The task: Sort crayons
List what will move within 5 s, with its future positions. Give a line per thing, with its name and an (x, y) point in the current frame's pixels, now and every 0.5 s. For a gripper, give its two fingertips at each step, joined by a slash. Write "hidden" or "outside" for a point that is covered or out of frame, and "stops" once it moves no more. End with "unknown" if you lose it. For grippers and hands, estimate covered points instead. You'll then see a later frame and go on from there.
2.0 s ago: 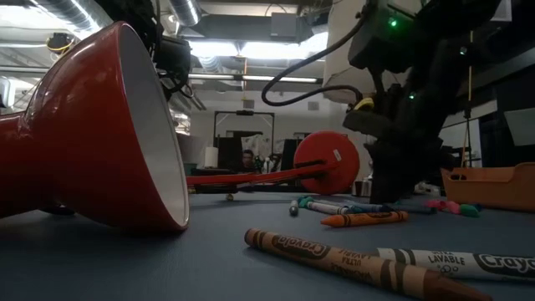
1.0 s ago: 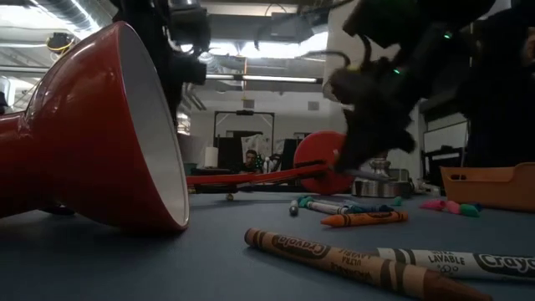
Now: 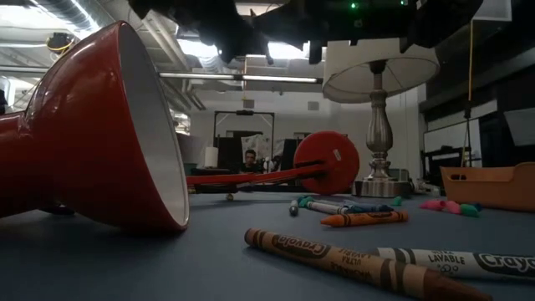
purple crayon: (262, 40) (262, 39) (236, 59) (193, 94) hidden hidden hidden hidden hidden hidden hidden
orange crayon: (365, 218) (365, 218) (365, 218) (365, 218) (365, 218) (365, 218) (365, 218) (361, 215) (339, 198) (316, 181) (290, 146)
robot's left gripper: (268, 52)/(265, 44) (271, 45)/(269, 38) (270, 46)/(270, 45) (195, 105)/(195, 104) (10, 102)/(9, 101) outside (4, 115)/outside (80, 116)/(79, 110) (185, 87)/(185, 83) (206, 72)/(205, 67) (205, 72)/(205, 67)
robot's right gripper: (255, 24)/(256, 25) (257, 22)/(257, 23) (256, 21)/(257, 24) (256, 54)/(260, 62) (281, 111)/(281, 118) (319, 119)/(309, 130) (364, 179)/(345, 182) (368, 231)/(350, 226) (358, 229)/(355, 228) (343, 213)/(340, 213) (242, 85)/(241, 86)

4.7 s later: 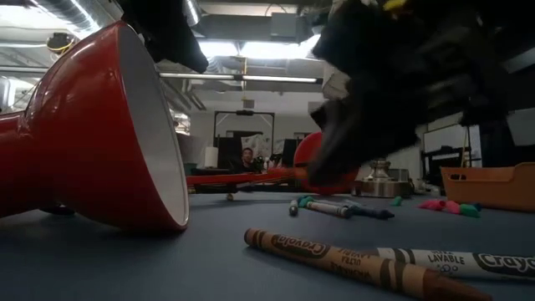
orange crayon: (308, 175) (279, 127) (251, 80) (238, 59) (237, 55) (237, 52) hidden hidden hidden hidden hidden
robot's left gripper: (205, 72)/(205, 67) (199, 69)/(198, 63) (208, 49)/(206, 41) (213, 44)/(212, 36) (212, 42)/(212, 38) (211, 41)/(211, 40) (91, 21)/(89, 18) outside outside outside outside
robot's right gripper: (312, 178)/(309, 178) (234, 73)/(234, 73) (235, 69)/(236, 69) (222, 45)/(223, 45) (222, 45)/(223, 45) (220, 43)/(222, 44) (243, 80)/(244, 85) (263, 97)/(259, 103) (289, 115)/(281, 122) (454, 138)/(412, 158) outside/(517, 161)

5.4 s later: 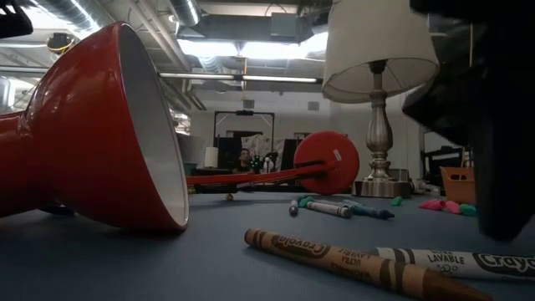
gray crayon with white wrapper: (464, 264) (452, 261) (407, 245) (322, 182) (262, 119) (228, 74) (201, 38) (201, 38) (208, 49) hidden hidden
brown crayon: (364, 266) (342, 269) (215, 278) (104, 283) (91, 282) (106, 281) (119, 281) stops
robot's left gripper: outside outside (89, 38)/(71, 23) (109, 10)/outside (145, 23)/(134, 8) (173, 34)/(167, 24) (188, 49)/(185, 41) (184, 47)/(184, 46) (186, 49)/(186, 48) (188, 97)/(188, 97) (182, 123)/(182, 123)
robot's right gripper: outside/(516, 241) outside/(514, 285) (468, 265)/(461, 262) (354, 198)/(351, 196) (258, 83)/(258, 83) (217, 54)/(218, 54) (202, 37)/(203, 37) (202, 36)/(203, 37) (199, 35)/(205, 37) (218, 56)/(224, 59) (228, 62)/(233, 71)

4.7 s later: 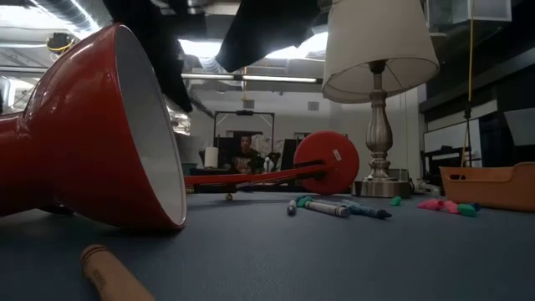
robot's left gripper: (190, 109)/(190, 109) (172, 128)/(172, 128) (166, 137)/(167, 138) (169, 136)/(171, 138) (195, 131)/(197, 130) (202, 122)/(202, 120) (196, 113)/(193, 109) (168, 8)/outside outside outside (240, 64)/(196, 37)
robot's right gripper: (223, 62)/(229, 67) (228, 62)/(233, 71) (227, 62)/(233, 71) (226, 56)/(235, 70) (243, 12)/(255, 37) outside/(282, 24) (258, 112)/(273, 131) (349, 101)/(349, 107) (338, 18)/(338, 23) outside outside

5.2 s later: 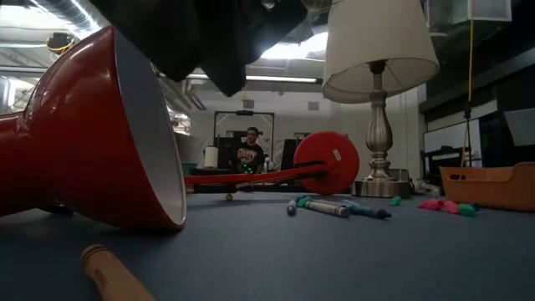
brown crayon: (119, 281) (119, 281) (119, 281) (119, 281) (116, 283) (124, 286) (255, 276) (431, 153) (512, 43) (480, 40) (470, 29)
robot's left gripper: (228, 88)/(184, 67) (235, 103)/(196, 88) (129, 127)/(63, 124) (130, 227)/(32, 246) (145, 285)/outside (147, 285)/(143, 286) (228, 261)/(224, 262) (421, 164)/(421, 164) (498, 54)/(499, 53) (457, 59)/(458, 59) (441, 32)/(442, 31)
robot's right gripper: outside outside outside outside outside outside outside outside outside outside (459, 60)/(459, 62)

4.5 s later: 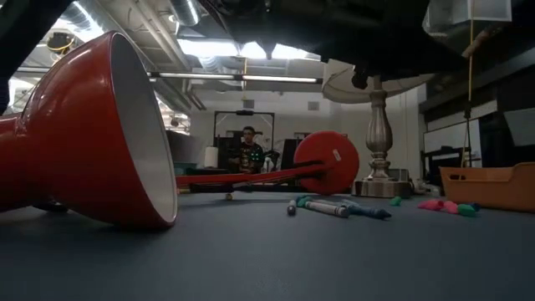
brown crayon: (480, 40) (470, 29) (459, 17) (454, 10) (455, 11) (457, 12) (458, 12) (459, 11) (460, 10) (460, 9) hidden
robot's left gripper: (457, 59)/(458, 59) (441, 32)/(442, 31) outside outside outside outside outside outside outside outside (457, 4)/outside
robot's right gripper: outside (459, 60)/(459, 62) (459, 5)/(456, 9) outside outside/(475, 2) outside/(468, 11) outside/(460, 10) outside outside outside outside

